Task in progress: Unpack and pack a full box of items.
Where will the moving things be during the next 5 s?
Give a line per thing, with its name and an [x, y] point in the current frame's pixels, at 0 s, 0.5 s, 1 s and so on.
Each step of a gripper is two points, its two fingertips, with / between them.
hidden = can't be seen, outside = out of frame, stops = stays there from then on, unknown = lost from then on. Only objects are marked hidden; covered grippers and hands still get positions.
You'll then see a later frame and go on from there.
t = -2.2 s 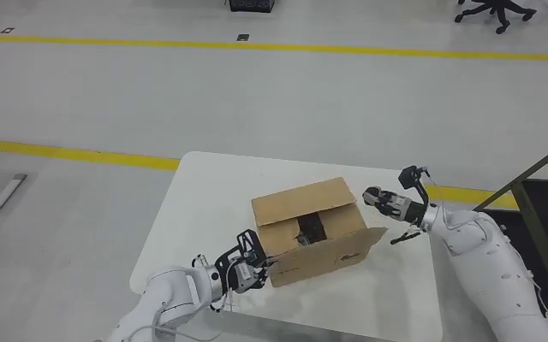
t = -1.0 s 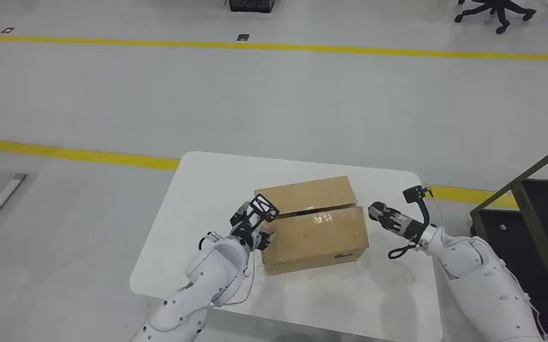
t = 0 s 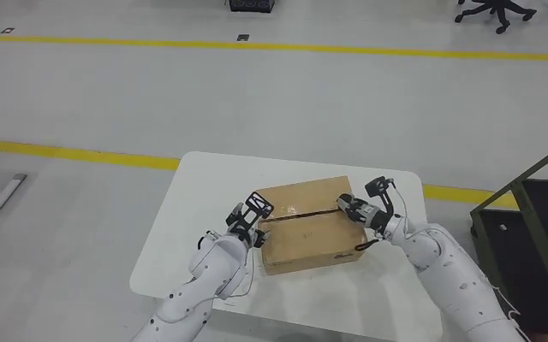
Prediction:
brown cardboard box: [311, 226] [311, 226] [311, 226] [311, 226] [312, 226] [321, 228] [330, 231] [339, 233] stops
robot's left gripper: [234, 205]/[270, 234] [223, 207]/[264, 234] [225, 206]/[266, 230] [232, 221]/[244, 230] [258, 227]/[258, 228] [269, 226]/[269, 227] [277, 227]/[279, 230] [258, 207]/[284, 245] [238, 210]/[273, 243] [237, 217]/[271, 247] [242, 221]/[273, 252]
robot's right gripper: [336, 200]/[336, 200] [340, 188]/[340, 188] [384, 186]/[385, 186] [369, 203]/[369, 203] [360, 212]/[360, 212] [358, 219]/[358, 218] [376, 231]/[376, 231] [396, 213]/[407, 208] [352, 201]/[352, 201] [333, 207]/[334, 207] [332, 207]/[332, 206]

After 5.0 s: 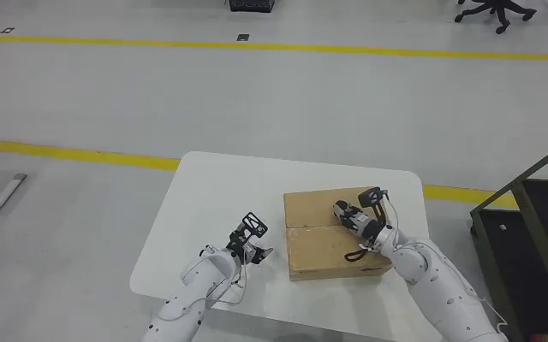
robot's left gripper: [242, 221]/[273, 252] [245, 227]/[276, 257] [255, 223]/[286, 251] [246, 206]/[281, 229] [237, 196]/[276, 216] [246, 189]/[286, 213] [225, 205]/[264, 227] [248, 215]/[280, 243] [253, 206]/[287, 233] [249, 203]/[287, 229] [252, 199]/[291, 225]

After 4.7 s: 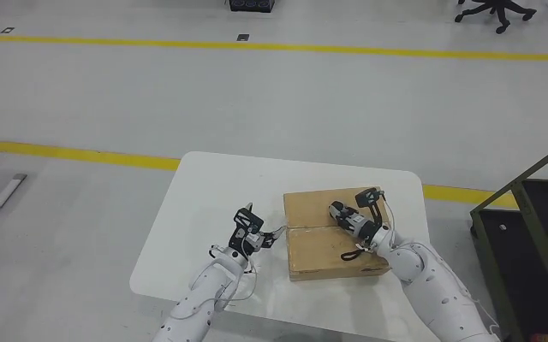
robot's left gripper: [248, 203]/[286, 229] [254, 197]/[291, 223] [251, 190]/[290, 215] [275, 188]/[313, 219] [257, 190]/[297, 218] [231, 213]/[268, 239] [247, 211]/[279, 239] [261, 207]/[288, 232] [277, 216]/[277, 216] [263, 208]/[264, 208] [253, 196]/[279, 214]
robot's right gripper: [328, 208]/[328, 207] [328, 210]/[328, 209] [327, 208]/[328, 208] [330, 206]/[331, 206] [343, 200]/[343, 200] [339, 200]/[340, 200] [340, 202]/[340, 202] [339, 203]/[339, 203] [337, 203]/[337, 203] stops

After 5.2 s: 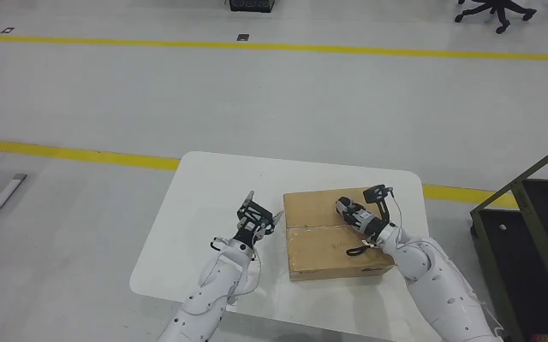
robot's left gripper: [247, 191]/[283, 214] [256, 183]/[296, 208] [246, 184]/[287, 208] [243, 186]/[287, 210] [275, 181]/[317, 213] [296, 181]/[335, 218] [321, 191]/[355, 233] [303, 194]/[338, 236] [268, 200]/[306, 237] [260, 209]/[296, 244] [262, 212]/[298, 246]
robot's right gripper: [335, 203]/[335, 203] [339, 198]/[339, 198] [333, 216]/[334, 216] [329, 217]/[329, 217] [343, 211]/[343, 210] [377, 203]/[377, 203] [382, 203]/[384, 202] [375, 209]/[396, 200] [348, 230]/[366, 210] [330, 232]/[347, 211] [342, 208]/[343, 208]

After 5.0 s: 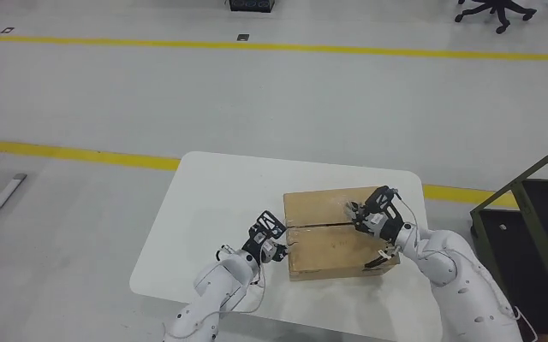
robot's left gripper: [262, 212]/[298, 246] [263, 211]/[298, 242] [260, 209]/[295, 239] [259, 208]/[294, 238] [259, 205]/[295, 234] [255, 201]/[293, 231] [277, 195]/[303, 216] [307, 210]/[307, 210] [312, 213]/[313, 213] [315, 214]/[316, 214] [313, 213]/[317, 217]
robot's right gripper: [342, 208]/[343, 208] [343, 200]/[344, 199] [356, 209]/[356, 209] [371, 214]/[371, 214] [370, 219]/[370, 218] [372, 221]/[372, 221] [372, 223]/[372, 222] [372, 223]/[372, 222] [372, 223]/[372, 223] [373, 222]/[373, 222] [371, 230]/[385, 212]

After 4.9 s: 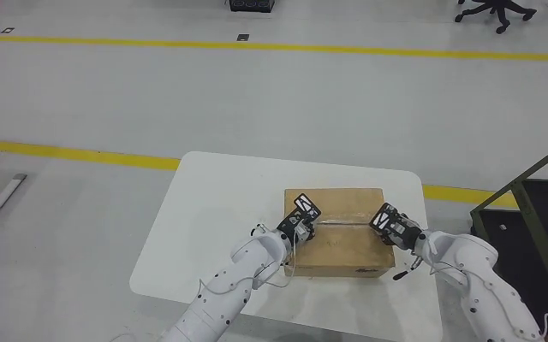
robot's left gripper: [314, 214]/[316, 217] [313, 214]/[318, 219] [313, 213]/[318, 218] [312, 213]/[316, 218] [310, 212]/[314, 217] [298, 201]/[312, 213] [232, 192]/[274, 213] [215, 199]/[260, 217] stops
robot's right gripper: [370, 229]/[383, 213] [387, 227]/[405, 211] [386, 211]/[390, 208] [353, 221]/[353, 220] [363, 220]/[363, 219] [379, 213]/[380, 213] [334, 209]/[334, 209] [298, 220]/[299, 219] [326, 221]/[327, 221] [373, 219]/[373, 219] [422, 204]/[422, 204]

